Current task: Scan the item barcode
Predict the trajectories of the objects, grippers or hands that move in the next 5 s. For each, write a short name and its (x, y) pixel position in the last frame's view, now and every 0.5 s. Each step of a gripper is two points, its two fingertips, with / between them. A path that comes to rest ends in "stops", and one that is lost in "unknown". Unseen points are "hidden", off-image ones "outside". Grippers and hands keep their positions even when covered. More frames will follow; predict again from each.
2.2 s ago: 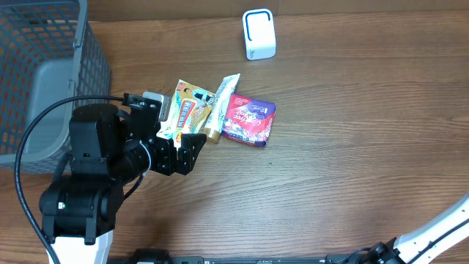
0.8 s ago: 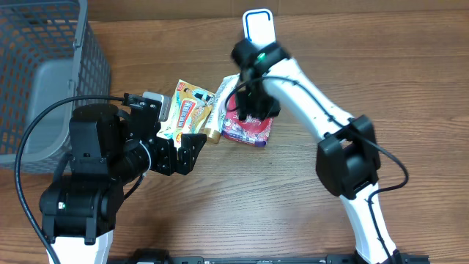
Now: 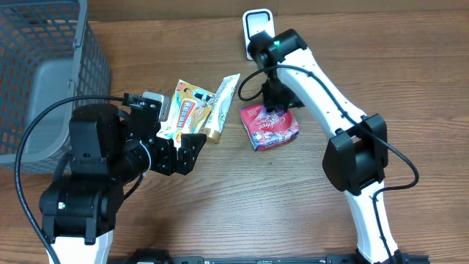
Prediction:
pink and purple Carefree pack: (270, 127) (271, 124) (271, 119) (272, 114) (272, 109) (273, 105) (297, 114) (315, 121) (317, 120) (303, 124) (293, 126)
robot's right gripper: (277, 112)/(297, 108) (239, 132)/(257, 122) (246, 121)/(260, 113) (255, 118)/(257, 117) (265, 94)/(265, 94) (276, 83)/(276, 83) (302, 97)/(316, 103) (322, 87)/(354, 94) (329, 94)/(361, 101) (308, 115)/(335, 124) (296, 106)/(325, 115)

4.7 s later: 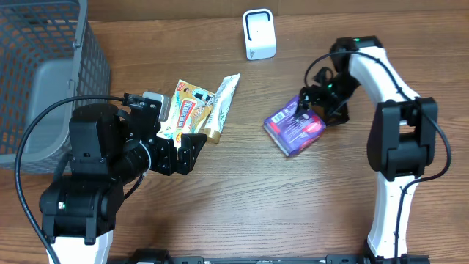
robot's left gripper: (162, 127)/(201, 137) (162, 127)/(201, 137) (161, 120)/(200, 130) (202, 117)/(233, 126) (257, 131)/(285, 129) (257, 141)/(278, 135) (269, 137)/(278, 134) (274, 135)/(274, 135) (248, 119)/(248, 119) (207, 107)/(207, 107) (227, 125)/(261, 126)
robot's right gripper: (294, 118)/(321, 126) (312, 93)/(342, 102) (335, 87)/(367, 97) (333, 73)/(363, 82) stops

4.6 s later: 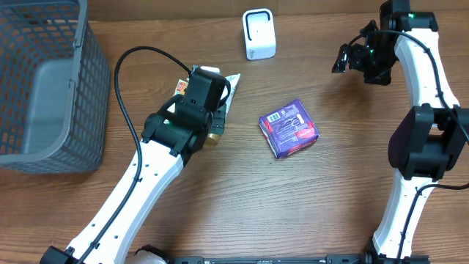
pink and purple Carefree pack: (289, 128) (289, 128) (289, 128) (289, 128) (289, 130) (293, 128) (340, 108) (350, 105) (314, 112) (300, 116) (300, 116)
robot's left gripper: (206, 108)/(206, 108) (236, 130)/(269, 130) (250, 143)/(280, 141) (249, 143)/(279, 140) (244, 143)/(275, 138) (244, 143)/(275, 138) (242, 142)/(273, 137) (241, 141)/(272, 137) (239, 143)/(270, 138) (220, 147)/(251, 138) (218, 142)/(249, 133)
robot's right gripper: (333, 72)/(363, 81) (333, 71)/(363, 81) (328, 76)/(357, 88) (322, 97)/(350, 108) (301, 126)/(316, 131) (314, 124)/(314, 124) (354, 101)/(354, 101) (359, 102)/(359, 102) (302, 110)/(310, 111) (277, 103)/(313, 105) (331, 85)/(359, 92)

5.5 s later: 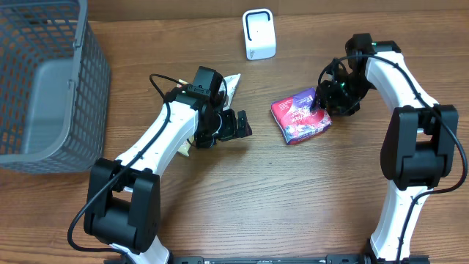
pink and purple Carefree pack: (300, 116) (294, 112) (288, 107) (283, 104) (278, 89) (267, 49) (256, 20) (270, 20) (339, 26) (465, 73) hidden
robot's right gripper: (312, 111)/(326, 115) (313, 114)/(313, 114) (302, 93)/(302, 93) (282, 98)/(309, 106) (288, 107)/(289, 107) (280, 47)/(281, 48) (261, 27)/(261, 28) (269, 28)/(270, 29) (360, 16)/(361, 17) outside outside

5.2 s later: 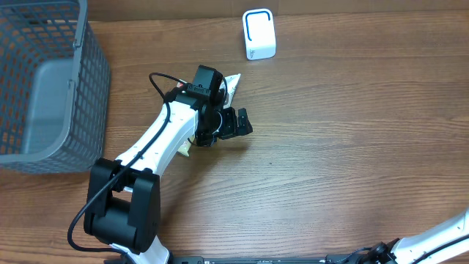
white tube with gold cap: (221, 108) (221, 108) (221, 108) (221, 108) (221, 108) (221, 108) (231, 108) (247, 109) (249, 109) (251, 109) (286, 114)
robot's left gripper: (218, 139)/(249, 131) (218, 138)/(249, 130) (218, 139)/(249, 131) (193, 124)/(226, 115) (97, 111)/(135, 87) (93, 114)/(132, 90) stops
robot's right gripper: outside outside (447, 25)/(458, 56) (313, 37)/(340, 52) (249, 67)/(279, 77) (215, 105)/(237, 111) (219, 110)/(238, 115) (241, 120)/(259, 122) (239, 110)/(256, 105) (254, 109)/(258, 107) (294, 112)/(297, 111)

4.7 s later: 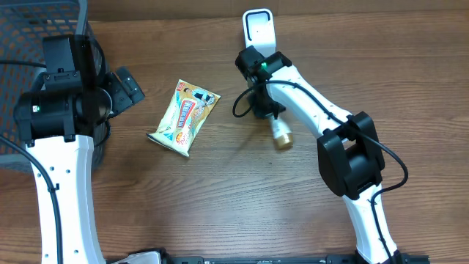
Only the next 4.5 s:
white tube with gold cap: (273, 115) (295, 113) (286, 117) (277, 118) (276, 119) (275, 120) (277, 124) (279, 127) (271, 102) (257, 43)
robot's right gripper: (271, 112)/(275, 110) (297, 113)/(299, 112) (280, 123)/(289, 123) (275, 103)/(302, 103) (287, 105)/(295, 106) (276, 119)/(278, 119) (279, 115)/(306, 117) (277, 135)/(287, 136) (271, 109)/(273, 109) (256, 43)/(257, 43)

